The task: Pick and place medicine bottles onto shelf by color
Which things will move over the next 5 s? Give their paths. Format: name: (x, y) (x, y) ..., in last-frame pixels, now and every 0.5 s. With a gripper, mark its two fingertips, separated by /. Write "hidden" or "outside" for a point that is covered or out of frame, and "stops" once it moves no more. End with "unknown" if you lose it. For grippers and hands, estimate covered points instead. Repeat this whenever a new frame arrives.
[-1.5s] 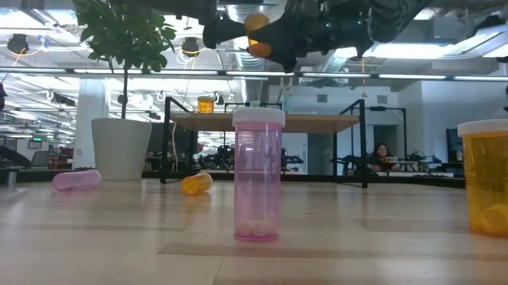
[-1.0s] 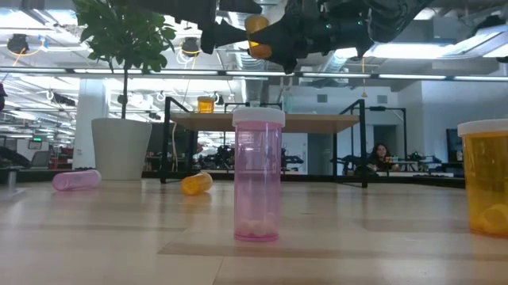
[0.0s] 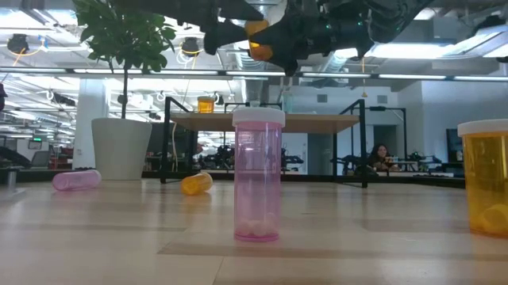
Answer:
tall orange pill bottle with white cap: (259, 38) (259, 39) (259, 41) (239, 53) (215, 68) (204, 86) (202, 91) (201, 96) (200, 99) stops
robot's left gripper: (258, 36)/(263, 20) (265, 38)/(270, 23) (266, 37)/(270, 24) (260, 28)/(264, 15) (219, 62)/(228, 59) (206, 78)/(217, 77) (201, 84)/(213, 83) (200, 87)/(212, 87) (201, 92)/(213, 91) (200, 93)/(214, 92) (206, 72)/(222, 72)
robot's right gripper: (250, 38)/(249, 52) (251, 42)/(250, 56) (251, 42)/(250, 56) (252, 35)/(251, 54) (273, 30)/(271, 50) stops

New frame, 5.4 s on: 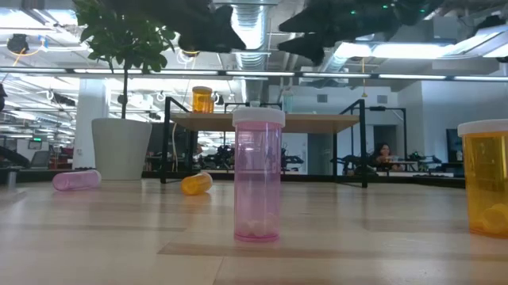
small clear bottle: (255, 101) (255, 101) (255, 101) (255, 101) (255, 101) (255, 101) (255, 102) (255, 102) (253, 103) (244, 101) (240, 98)
robot's left gripper: (231, 51)/(244, 48) (251, 75)/(267, 76) (249, 73)/(265, 70) (246, 70)/(258, 66) (254, 89)/(265, 88) (250, 99)/(261, 97) (251, 104)/(261, 103) (255, 104)/(260, 103) (251, 101)/(255, 100) (238, 95)/(242, 94) (239, 95)/(243, 94)
robot's right gripper: (278, 29)/(277, 49) (309, 28)/(307, 48) stops

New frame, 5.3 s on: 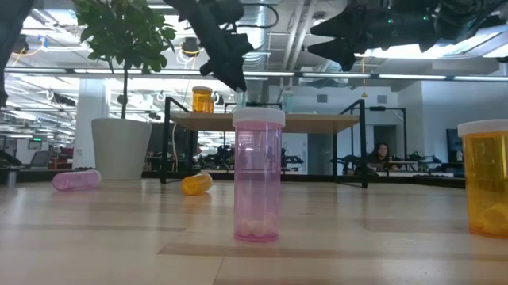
small clear bottle: (240, 96) (237, 102) hidden hidden hidden hidden hidden hidden hidden hidden (240, 106)
robot's left gripper: (239, 91)/(243, 90) (236, 97)/(240, 96) (234, 98)/(239, 97) (232, 99)/(238, 98) (231, 98)/(238, 97) (246, 44)/(252, 41) (219, 1)/outside (195, 15)/(200, 9) (192, 27)/(198, 23) (191, 28)/(197, 24) (191, 31)/(197, 27)
robot's right gripper: (310, 30)/(307, 50) (309, 27)/(306, 47) (309, 27)/(306, 46) (309, 27)/(306, 46) (309, 24)/(306, 44) (299, 19)/(300, 38) (257, 48)/(264, 62) (231, 86)/(243, 94) (227, 112)/(240, 117) (232, 120)/(243, 123) (236, 112)/(241, 113)

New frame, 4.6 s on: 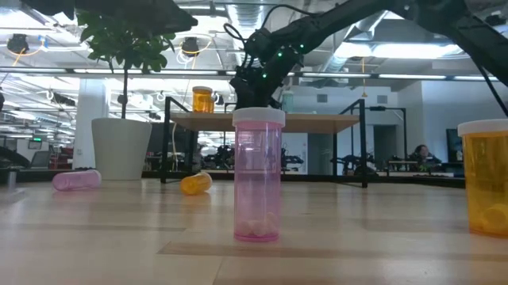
small clear bottle: hidden (240, 106) (245, 63) (248, 51) (252, 40) (254, 35) (254, 35) (250, 38) (239, 74) (239, 88) (240, 92)
robot's left gripper: (191, 28)/(197, 24) (191, 31)/(197, 27) (194, 28)/(199, 23) (223, 36)/(229, 25) (255, 34)/(257, 17) (247, 29)/(247, 18) (246, 30)/(247, 23) (240, 34)/(241, 29) (233, 66)/(236, 65) (238, 86)/(241, 86) (237, 87)/(239, 87)
robot's right gripper: (233, 120)/(242, 123) (237, 104)/(242, 106) (246, 62)/(249, 66) (260, 34)/(261, 40) (261, 32)/(260, 38) (262, 35)/(261, 42) (262, 35)/(261, 42) (271, 42)/(271, 50) (285, 53)/(287, 62) (294, 61)/(294, 69) (306, 56)/(307, 64)

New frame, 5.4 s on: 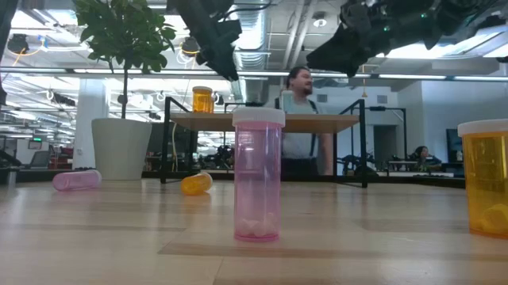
small clear bottle: (237, 88) (238, 93) (232, 102) stops
robot's left gripper: (232, 81)/(235, 80) (235, 87)/(238, 86) (230, 100)/(233, 99) (229, 102)/(232, 101) (228, 102)/(233, 101) (224, 101)/(229, 101) (237, 84)/(241, 83) (272, 69)/(275, 66) (284, 91)/(289, 90) (288, 88)/(293, 84) (289, 107)/(295, 105)
robot's right gripper: (306, 59)/(307, 67) (305, 56)/(306, 64) (305, 56)/(306, 65) (305, 56)/(306, 64) (305, 56)/(306, 65) (305, 57)/(306, 65) (305, 57)/(306, 66) (324, 39)/(324, 49) stops

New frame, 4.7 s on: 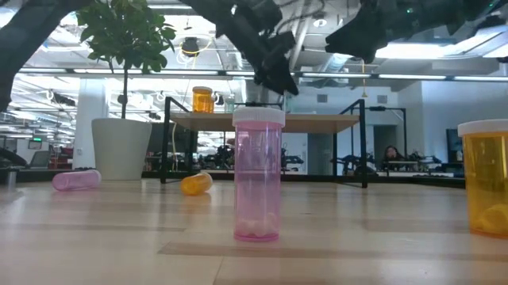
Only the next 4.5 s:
tall orange pill bottle with white cap: (202, 100) (202, 100) (202, 100) (202, 100) (202, 100) (202, 100) (202, 100) (202, 100) (192, 98) (191, 97)
small translucent teal bottle: (287, 100) (287, 100) (280, 97) (268, 93) (256, 89) (243, 91) (230, 94) (229, 99) stops
robot's left gripper: (290, 96)/(296, 93) (288, 104)/(295, 102) (289, 105)/(293, 103) (281, 93)/(283, 92) (257, 81)/(259, 79) (250, 74)/(252, 72) (229, 86)/(233, 85) (229, 96)/(233, 95) (230, 105)/(234, 104) (227, 106)/(235, 105)
robot's right gripper: (325, 41)/(325, 50) (326, 43)/(325, 52) (326, 43)/(325, 52) (326, 43)/(325, 52) (325, 43)/(325, 52) (326, 43)/(325, 53) (316, 47)/(317, 56) (314, 51)/(314, 60) stops

